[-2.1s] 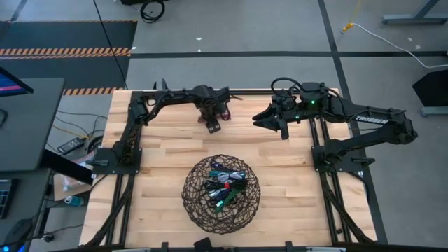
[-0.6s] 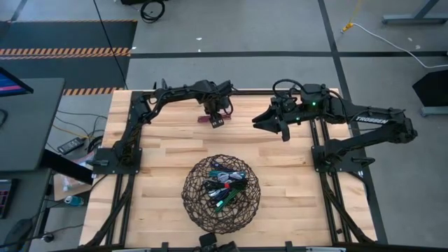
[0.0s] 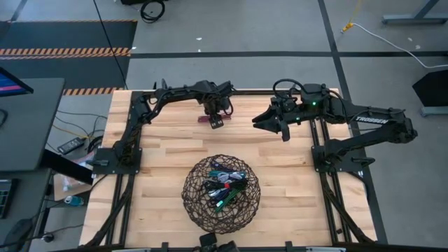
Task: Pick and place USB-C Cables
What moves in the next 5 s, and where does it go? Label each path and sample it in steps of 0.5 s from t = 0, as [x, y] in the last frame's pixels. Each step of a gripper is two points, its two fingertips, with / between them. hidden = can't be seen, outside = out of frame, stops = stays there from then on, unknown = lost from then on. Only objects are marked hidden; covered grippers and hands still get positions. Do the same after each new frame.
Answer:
maroon bundled cable: [214, 118] [214, 117] [214, 116] [217, 116] [220, 121] [217, 142] [218, 161] [217, 175] [214, 186] [212, 190] [212, 190]
robot's left gripper: [213, 115]/[216, 122] [211, 118]/[213, 123] [212, 117]/[212, 117] [214, 116]/[214, 116] [220, 122]/[220, 122] [215, 143]/[215, 143] [214, 163]/[214, 163] [213, 180]/[213, 180] [210, 186]/[211, 189] [220, 150]/[222, 156] [204, 109]/[208, 114]
robot's right gripper: [254, 125]/[253, 121] [254, 125]/[253, 121] [254, 125]/[253, 121] [254, 125]/[253, 121] [254, 122]/[253, 117] [264, 104]/[265, 99] [294, 73]/[298, 68] [286, 79]/[289, 75] [283, 86]/[285, 82] [283, 91]/[285, 87] [280, 116]/[280, 116]

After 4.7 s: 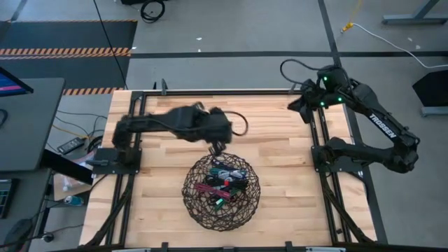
maroon bundled cable: [212, 190] [212, 190] [211, 192] [205, 199] [200, 205] stops
black wire basket: [221, 192] [221, 192] [220, 193] [214, 200] [208, 206] stops
robot's left gripper: [214, 126]/[217, 131] [200, 105]/[204, 110] [199, 101]/[203, 106] stops
robot's right gripper: [287, 107]/[288, 104] [268, 130]/[268, 130] [255, 153]/[255, 153] [244, 164]/[244, 164] [224, 169]/[224, 169] [233, 168]/[233, 168] [239, 171]/[240, 168] stops

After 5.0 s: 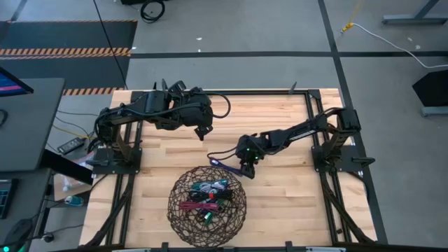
purple bundled cable: [226, 167] [226, 167] [226, 166] [226, 144] [230, 153] [229, 171] [224, 188] [218, 205] [214, 215] [215, 223] [215, 222]
robot's right gripper: [239, 172]/[240, 164] [238, 176]/[240, 167] [239, 170]/[239, 169] [237, 149]/[237, 149] [244, 153]/[244, 152] [245, 172]/[245, 171] [234, 184]/[233, 183] [231, 200]/[231, 199] [228, 205]/[227, 204] [230, 215]/[229, 214] [229, 213]/[228, 212]

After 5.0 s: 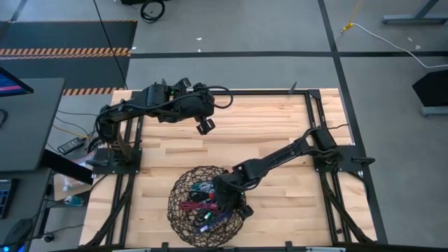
maroon bundled cable: [199, 206] [199, 206] [199, 206] [199, 206] [199, 206] [199, 206] [199, 206] [199, 206] [199, 206] [222, 196] [234, 179]
purple bundled cable: [215, 222] [218, 220] [220, 219] [221, 219] [221, 219] [221, 219] [221, 219] [221, 219] [221, 219] [239, 204] [247, 180]
black wire basket: [207, 206] [207, 206] [207, 206] [207, 206] [207, 206] [207, 206] [207, 206] [207, 206] [207, 206] [225, 191] [233, 168]
robot's left gripper: [204, 100]/[208, 106] [204, 100]/[208, 106] [203, 101]/[206, 106] [201, 106]/[204, 112] [201, 111]/[204, 117] [202, 147]/[204, 152] [213, 157]/[214, 162] [207, 158]/[208, 168] [199, 164]/[200, 173] [213, 159]/[213, 161] [220, 138]/[220, 138]
robot's right gripper: [229, 213]/[228, 212] [227, 209]/[224, 202] [232, 204]/[228, 194] [254, 174]/[253, 163] [269, 120]/[274, 109] [291, 100]/[296, 91] stops

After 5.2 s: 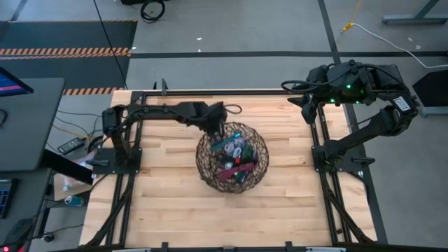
robot's left gripper: [217, 128]/[217, 128] [212, 122]/[213, 122] [211, 125]/[211, 126] [210, 126]/[212, 130] [213, 133]/[215, 139] [224, 123]/[226, 129] [218, 106]/[220, 113] [204, 98]/[207, 107] [189, 126]/[191, 136] [168, 137]/[167, 147] [158, 120]/[158, 130]
robot's right gripper: [288, 100]/[293, 90] [288, 100]/[293, 90] [288, 100]/[293, 90] [288, 100]/[293, 90] [288, 100]/[293, 90] [288, 100]/[293, 90] [296, 99]/[301, 91] [314, 86]/[315, 86] [331, 82]/[331, 82] [348, 80]/[348, 80] [348, 83]/[348, 82]

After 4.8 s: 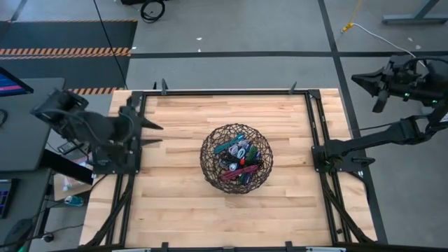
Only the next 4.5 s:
robot's left gripper: [163, 130]/[163, 141] [147, 112]/[147, 123] [140, 128]/[136, 139] [145, 139]/[141, 148] [162, 165]/[157, 173] [163, 179]/[157, 186] [167, 178]/[162, 185] [176, 155]/[174, 163] [179, 145]/[178, 153] [179, 146]/[178, 153]
robot's right gripper: [348, 79]/[349, 78] [375, 84]/[375, 83] [378, 97]/[378, 96] [370, 99]/[370, 98] [345, 112]/[344, 111] [323, 135]/[322, 134] [310, 137]/[310, 136] [288, 141]/[288, 140] [280, 142]/[280, 141] [280, 145]/[280, 143]

